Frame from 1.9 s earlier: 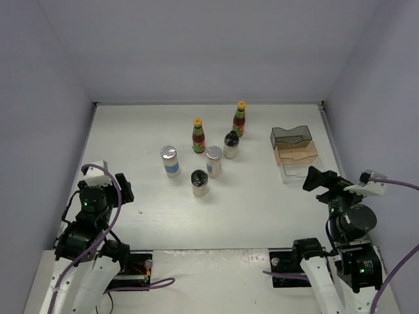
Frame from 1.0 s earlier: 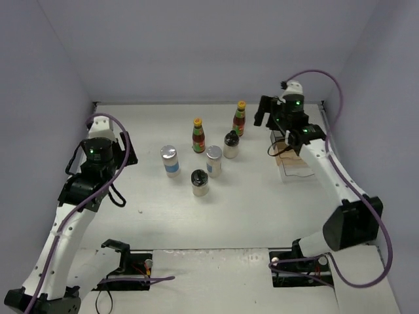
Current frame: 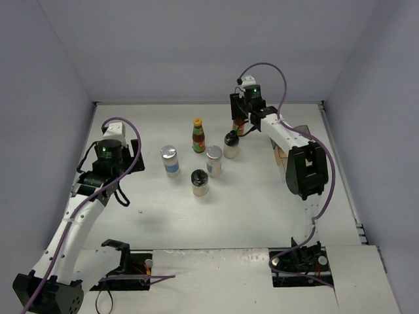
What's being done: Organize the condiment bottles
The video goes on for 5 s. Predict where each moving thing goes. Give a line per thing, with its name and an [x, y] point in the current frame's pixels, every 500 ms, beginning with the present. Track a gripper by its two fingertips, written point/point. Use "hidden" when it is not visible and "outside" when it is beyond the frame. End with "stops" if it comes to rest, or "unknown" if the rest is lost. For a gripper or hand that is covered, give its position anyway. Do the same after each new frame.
yellow-capped sauce bottle: [239, 120] [265, 112] [290, 105] [303, 118] [304, 123] [303, 126] stops
yellow-capped sauce bottle: [198, 137] [198, 137] [198, 137] [198, 137] [198, 137] [198, 137] [198, 137] [198, 137] [198, 137] [199, 136] [219, 119]
right gripper: [234, 119]/[244, 119] [259, 112]/[270, 112] [285, 105]/[296, 106] [296, 115]/[308, 116] [297, 121]/[309, 122] [291, 122]/[314, 125] [279, 104]/[297, 107] [225, 109]/[240, 107] [197, 136]/[212, 132] [195, 135]/[206, 133] [216, 119]/[225, 118]

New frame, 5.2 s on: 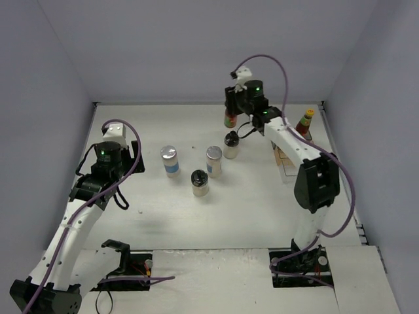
yellow-capped sauce bottle: [231, 110] [282, 107] [286, 121] [285, 127] stops
silver-lidded jar with blue label: [214, 162] [214, 162] [214, 162] [214, 162] [214, 162] [214, 162] [214, 162] [214, 162] [230, 156] [258, 145] [278, 143]
right gripper: [227, 110]/[236, 110] [276, 111]/[287, 111] [279, 122]/[291, 123] [280, 127]/[291, 128] [276, 124]/[294, 126] [264, 128]/[285, 129] [240, 144]/[259, 143] [217, 161]/[233, 157] [223, 162]/[238, 159] [251, 152]/[265, 152] [272, 145]/[286, 147]

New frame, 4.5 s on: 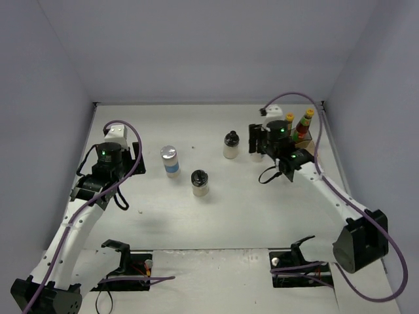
silver-lidded jar with blue label: [259, 145] [278, 143] [298, 141] [309, 142] [307, 144] [307, 145] [307, 145] [307, 145] [307, 145] hidden hidden
silver-lidded jar with blue label: [170, 161] [170, 161] [170, 161] [170, 161] [170, 161] [170, 161] [170, 161] [175, 159] [181, 155] [229, 148] [280, 140]
right gripper: [252, 152]/[265, 152] [272, 145]/[286, 147] [292, 139]/[308, 141] [302, 137]/[321, 141] [291, 131]/[316, 137] [257, 128]/[275, 132] [192, 152]/[207, 146] [176, 158]/[190, 152] [177, 160]/[190, 154] [222, 149]/[237, 148] [271, 138]/[289, 140]

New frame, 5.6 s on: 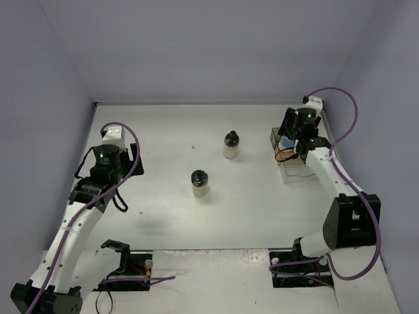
silver-lidded jar with blue label: [289, 137] [287, 136] [287, 139] [288, 144] [288, 147] [289, 147] [291, 146] stops
black-capped shaker: [231, 145] [231, 145] [231, 145] [231, 145] [231, 145] [231, 145] [231, 145] [231, 145] [232, 146] [240, 147] [273, 149]
right gripper: [280, 134]/[298, 138] [279, 130]/[297, 135] [281, 133]/[298, 138] [281, 139]/[299, 143] [277, 143]/[301, 147] [263, 137]/[284, 142] [247, 136]/[263, 138] [235, 141]/[250, 140] [229, 143]/[241, 141] [238, 142]/[246, 141] [272, 142]/[280, 143]

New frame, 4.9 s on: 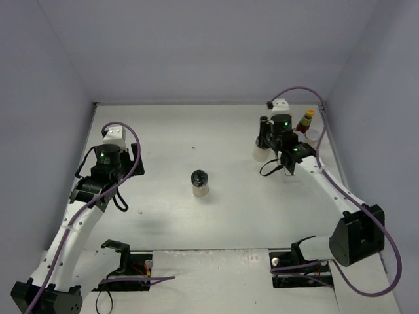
black-capped shaker: [262, 148] [304, 153] [317, 157] [315, 161] [313, 164] [314, 164] hidden hidden [314, 164] stops
black-capped shaker: [200, 183] [200, 183] [200, 183] [200, 183] [200, 183] [200, 183] [200, 183] [200, 183] [202, 182] [211, 178] [254, 160]
right gripper: [261, 141]/[268, 141] [304, 145]/[312, 147] [317, 149]/[324, 151] [315, 153]/[323, 155] [310, 154]/[325, 159] [303, 145]/[329, 154] [275, 135]/[296, 140] [223, 161]/[238, 160] [200, 176]/[213, 174] [208, 172]/[215, 170] [252, 152]/[260, 151]

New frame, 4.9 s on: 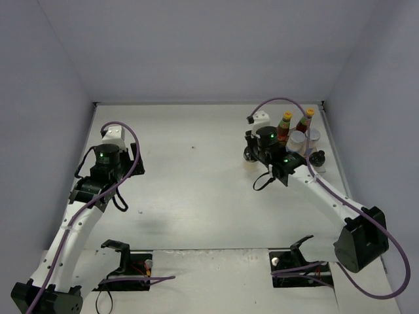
black-capped shaker: [251, 160] [284, 162] [294, 163] [294, 165] [293, 167] [293, 166] [293, 166] [293, 166] [293, 166] hidden [293, 166]
left gripper: [120, 175]/[141, 173] [120, 175]/[141, 173] [120, 175]/[141, 173] [120, 175]/[141, 173] [120, 175]/[141, 173] [120, 177]/[141, 174] [119, 182]/[140, 179] [118, 195]/[139, 193] stops
right gripper: [249, 152]/[257, 150] [282, 153]/[290, 154] [294, 154]/[301, 156] [293, 157]/[301, 159] [288, 156]/[304, 160] [279, 159]/[305, 165] [268, 178]/[285, 178] [255, 194]/[270, 191] [254, 194]/[268, 190] [251, 193]/[265, 190] [245, 190]/[259, 188]

